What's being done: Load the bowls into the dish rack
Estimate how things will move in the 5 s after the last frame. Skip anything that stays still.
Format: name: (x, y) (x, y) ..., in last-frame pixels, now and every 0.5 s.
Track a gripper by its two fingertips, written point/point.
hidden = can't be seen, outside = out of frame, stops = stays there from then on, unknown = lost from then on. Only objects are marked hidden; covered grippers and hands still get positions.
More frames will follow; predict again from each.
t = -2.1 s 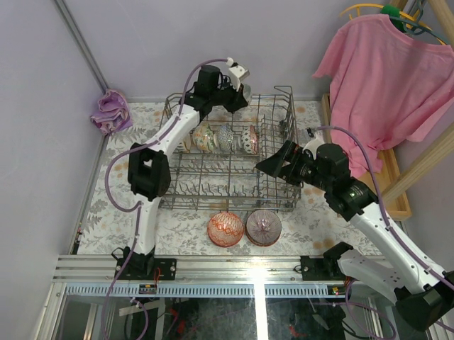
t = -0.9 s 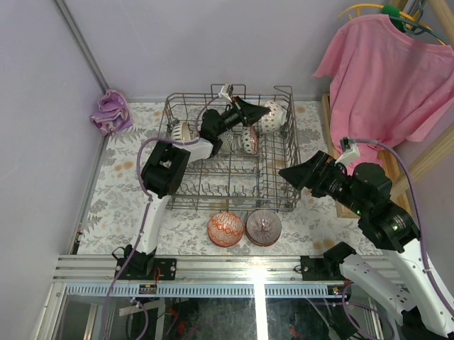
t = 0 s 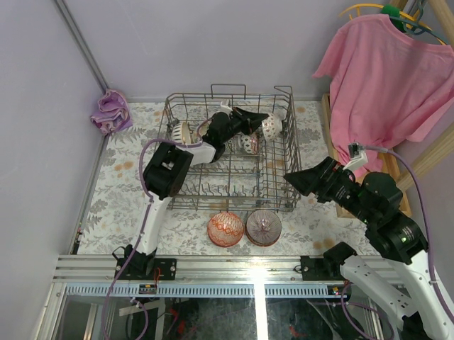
robot's left gripper: (264, 111)/(264, 111) (270, 111)/(270, 111) (270, 113)/(270, 110) (270, 116)/(270, 114) (270, 115)/(278, 110) (271, 113)/(283, 112) (269, 125)/(280, 126) (273, 127)/(282, 128) (282, 123)/(282, 123) (269, 116)/(269, 116) (270, 112)/(270, 112)
robot's right gripper: (285, 173)/(298, 178) (287, 174)/(301, 179) (288, 174)/(302, 179) (290, 176)/(302, 181) (291, 180)/(304, 184) (292, 181)/(304, 186) (291, 181)/(304, 186) (290, 181)/(303, 187) (289, 182)/(303, 188) stops

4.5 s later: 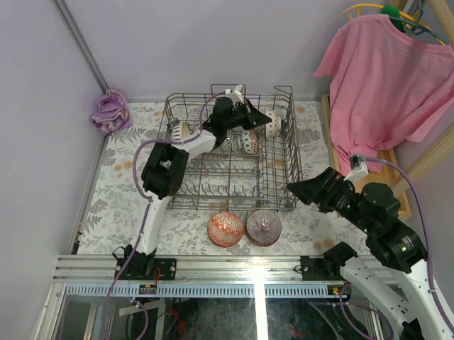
robot's left gripper: (268, 115)/(268, 115) (270, 112)/(270, 112) (272, 113)/(272, 113) (271, 113)/(271, 113) (268, 113)/(268, 113) (266, 113)/(266, 113) (263, 114)/(264, 113) (260, 114)/(261, 112) (259, 114)/(262, 108) (260, 116)/(265, 103) (260, 116)/(265, 103)
robot's right gripper: (288, 183)/(301, 189) (286, 181)/(299, 188) (282, 175)/(297, 182) (278, 156)/(294, 163) (270, 148)/(287, 155) (257, 117)/(274, 123) (257, 108)/(275, 112) (259, 110)/(278, 114) stops

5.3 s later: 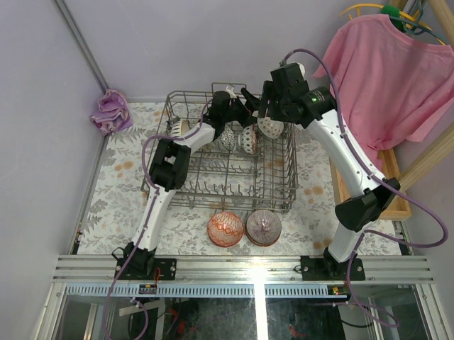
white bowl with brown dots: (270, 126) (268, 128) (265, 130) (265, 130) (265, 130) (265, 128) (261, 126) (261, 125) (260, 124) (260, 122) (260, 119)
wire dish rack: (224, 149) (220, 151) (217, 155) (216, 155) (216, 154) (216, 153) (216, 152) (216, 152) (215, 151) (215, 149) (218, 146)
purple striped bowl: (263, 227) (262, 230) (261, 235) stops
robot's left gripper: (257, 117)/(265, 103) (256, 119)/(265, 105) (252, 122)/(262, 108) (253, 122)/(263, 108) (253, 120)/(259, 106) (253, 113)/(254, 97) (253, 111)/(253, 95) (253, 111)/(252, 95) (254, 106)/(250, 88) (254, 77)/(243, 61) (245, 94)/(246, 81)
robot's right gripper: (261, 112)/(281, 116) (261, 118)/(280, 121) (265, 120)/(285, 123) (273, 123)/(293, 123) (286, 126)/(287, 126) (285, 124)/(286, 124) (285, 124)/(285, 124) (285, 124)/(285, 124) (285, 123)/(286, 123) (285, 121)/(285, 121) (286, 117)/(286, 117)

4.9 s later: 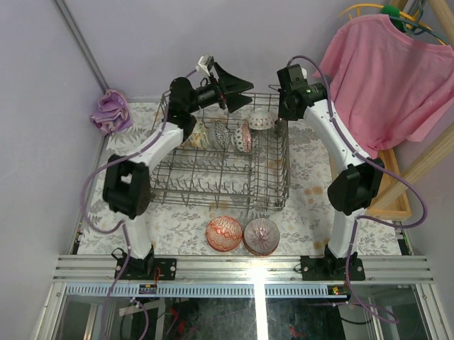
robot's left gripper: (250, 93)/(249, 80) (221, 105)/(231, 98) (203, 119)/(218, 110) (187, 130)/(206, 118) (187, 144)/(204, 127) (192, 155)/(209, 139) (192, 163)/(210, 148) (192, 158)/(212, 143) (186, 159)/(207, 146) (184, 163)/(205, 150) (181, 162)/(203, 149)
robot's right gripper: (286, 118)/(286, 118) (287, 110)/(287, 110) (283, 96)/(304, 98) (300, 133)/(327, 137) (294, 142)/(318, 148) (282, 143)/(305, 149) (277, 144)/(300, 150) (272, 139)/(294, 146) stops

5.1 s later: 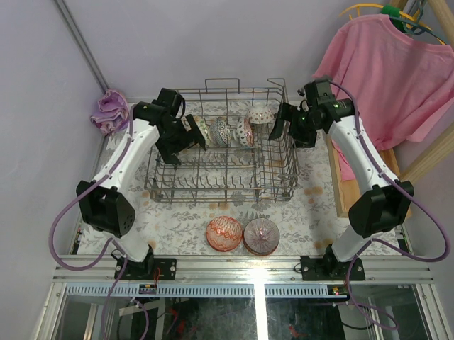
white bowl with brown dots: (260, 114) (260, 114) (260, 114) (260, 114) (257, 111) (253, 107) (253, 107) (256, 113) (258, 116) stops
wire dish rack: (223, 142) (223, 142) (223, 142) (223, 142) (220, 139) (214, 134) (217, 135) (224, 144) (227, 148) stops
robot's left gripper: (181, 162)/(203, 149) (178, 167)/(200, 153) (178, 170)/(199, 158) (176, 170)/(198, 157) (176, 165)/(198, 151) (178, 168)/(199, 156) (180, 169)/(200, 158) (191, 175)/(212, 166) (190, 180)/(213, 171) (205, 212)/(231, 210) (227, 227)/(239, 228)
robot's right gripper: (270, 138)/(291, 146) (271, 142)/(291, 149) (272, 145)/(294, 153) (271, 149)/(293, 159) (269, 138)/(290, 148) (260, 139)/(280, 145) (285, 154)/(288, 154) (301, 162)/(304, 162) (296, 146)/(317, 153) (300, 132)/(322, 139) (303, 146)/(323, 152)

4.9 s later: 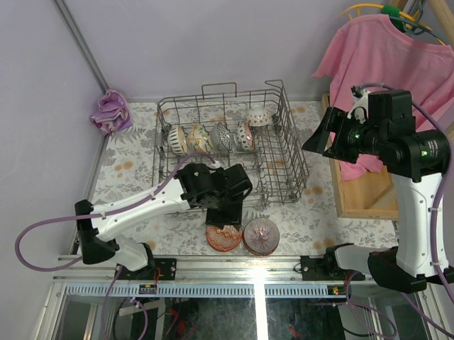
robot's left gripper: (225, 227)/(238, 227) (216, 199)/(221, 198) (199, 195)/(200, 194) (196, 193)/(196, 192) (195, 195)/(196, 195) (197, 195)/(197, 195) (199, 196)/(199, 196) (199, 196)/(199, 196) (205, 190)/(214, 187) (234, 230)/(248, 229) (248, 239)/(261, 240)
robot's right gripper: (304, 145)/(323, 152) (287, 139)/(303, 144) (240, 172)/(250, 171) (233, 181)/(242, 179) (236, 192)/(243, 190) (235, 189)/(240, 188) (239, 187)/(239, 187) (228, 177)/(238, 175) (238, 148)/(258, 145) (288, 171)/(308, 171) (297, 180)/(317, 180)

